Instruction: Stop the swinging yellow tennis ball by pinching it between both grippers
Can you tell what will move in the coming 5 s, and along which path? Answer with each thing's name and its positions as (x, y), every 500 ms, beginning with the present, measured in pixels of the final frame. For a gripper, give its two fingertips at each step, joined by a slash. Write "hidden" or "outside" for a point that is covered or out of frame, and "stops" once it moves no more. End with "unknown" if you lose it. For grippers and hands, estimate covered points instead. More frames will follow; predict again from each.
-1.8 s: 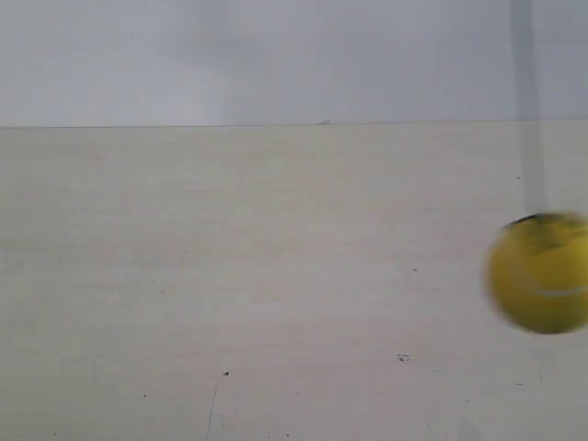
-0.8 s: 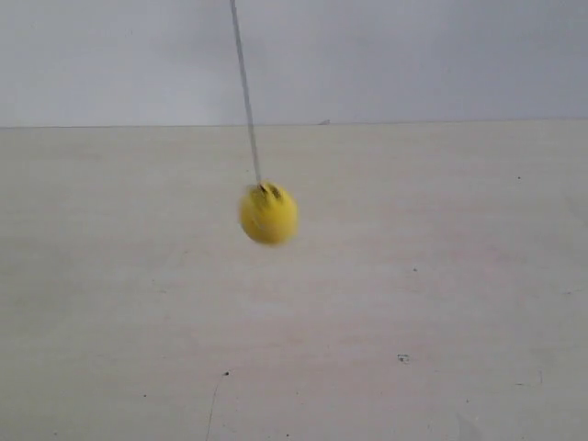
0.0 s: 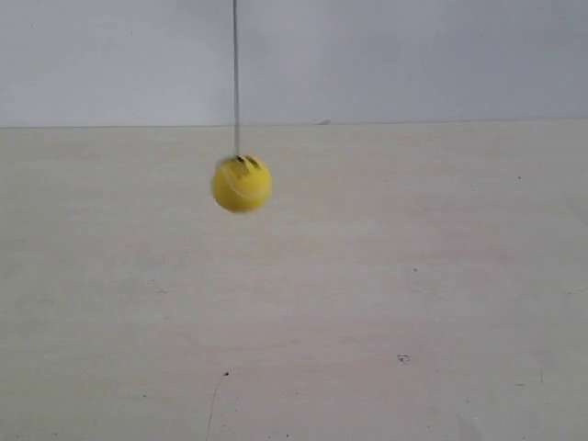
yellow tennis ball: (242, 184) (350, 247) (327, 211) (216, 127) (329, 260) (248, 169) (216, 146) (304, 218) (283, 193) (203, 121) (301, 183)
robot's left gripper: outside outside (59, 92)/(63, 93) (124, 136)/(127, 138) (147, 153)/(149, 156) (172, 161)/(173, 163) (186, 164)/(188, 167) (185, 168)/(187, 171) (197, 174)/(198, 176) (213, 187)/(214, 190) (212, 189)/(213, 192)
robot's right gripper: outside outside (469, 143)/(469, 143) (397, 192)/(397, 192) (392, 204)/(392, 204) (373, 212)/(373, 212) (370, 208)/(370, 208) (371, 204)/(371, 204) (364, 203)/(364, 203) (335, 210)/(335, 210) (343, 208)/(343, 208)

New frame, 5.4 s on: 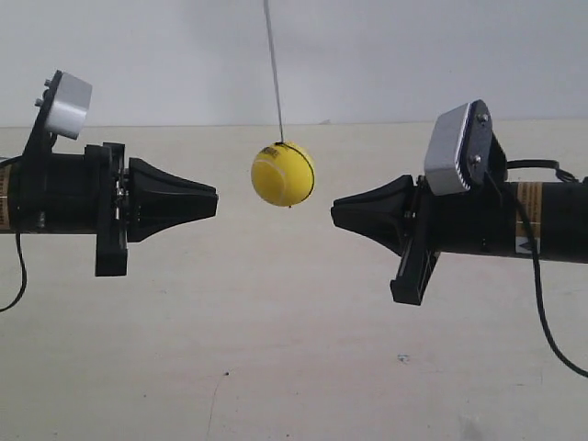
yellow tennis ball: (283, 175) (254, 193) (270, 191) (260, 191) (261, 198) (271, 204) (258, 217) (248, 223) stops
robot's left gripper: (216, 199)/(217, 202) (216, 200)/(217, 203) (217, 199)/(217, 202) (217, 187)/(218, 189) (218, 185)/(219, 188) (220, 188)/(221, 191) (221, 194)/(222, 197) stops
robot's right gripper: (333, 215)/(333, 215) (332, 216)/(332, 216) (324, 194)/(324, 194) (319, 175)/(319, 175) (309, 193)/(309, 193) (307, 195)/(307, 195) (299, 203)/(299, 203) (282, 215)/(282, 215) stops

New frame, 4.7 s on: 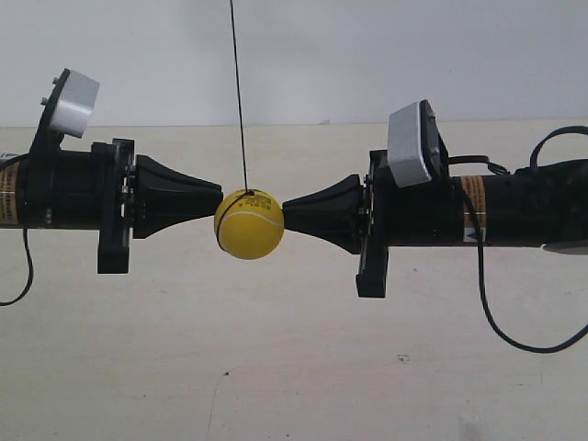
yellow tennis ball: (249, 224) (252, 225) (261, 216) (276, 212) (268, 219) (266, 222) (267, 224) (268, 226) (275, 218) (277, 228) (273, 231)
robot's left gripper: (222, 197)/(223, 200) (222, 197)/(223, 200) (219, 204)/(220, 206) (216, 206)/(217, 209) (206, 210)/(207, 213) (172, 189)/(174, 191) (43, 32)/(47, 34) outside stops
robot's right gripper: (282, 214)/(282, 214) (283, 215)/(283, 215) (291, 215)/(291, 215) (302, 213)/(302, 213) (352, 186)/(352, 186) (373, 167)/(373, 167) (478, 69)/(478, 69) outside outside outside outside

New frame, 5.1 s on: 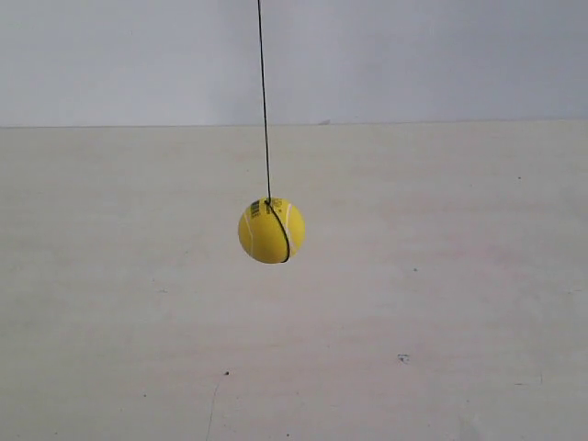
yellow tennis ball: (272, 231) (289, 228) (274, 242) (273, 241) (276, 237) (279, 232) (285, 237) (275, 248) (272, 251) (282, 249) (279, 252)

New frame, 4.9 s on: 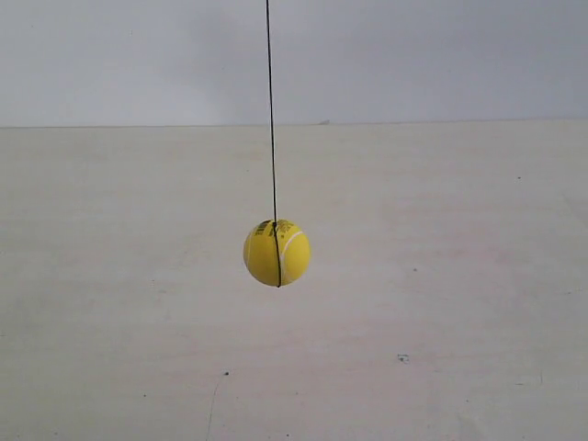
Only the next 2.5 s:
yellow tennis ball: (277, 253) (287, 250) (292, 240) (298, 239) (305, 248) (296, 243)

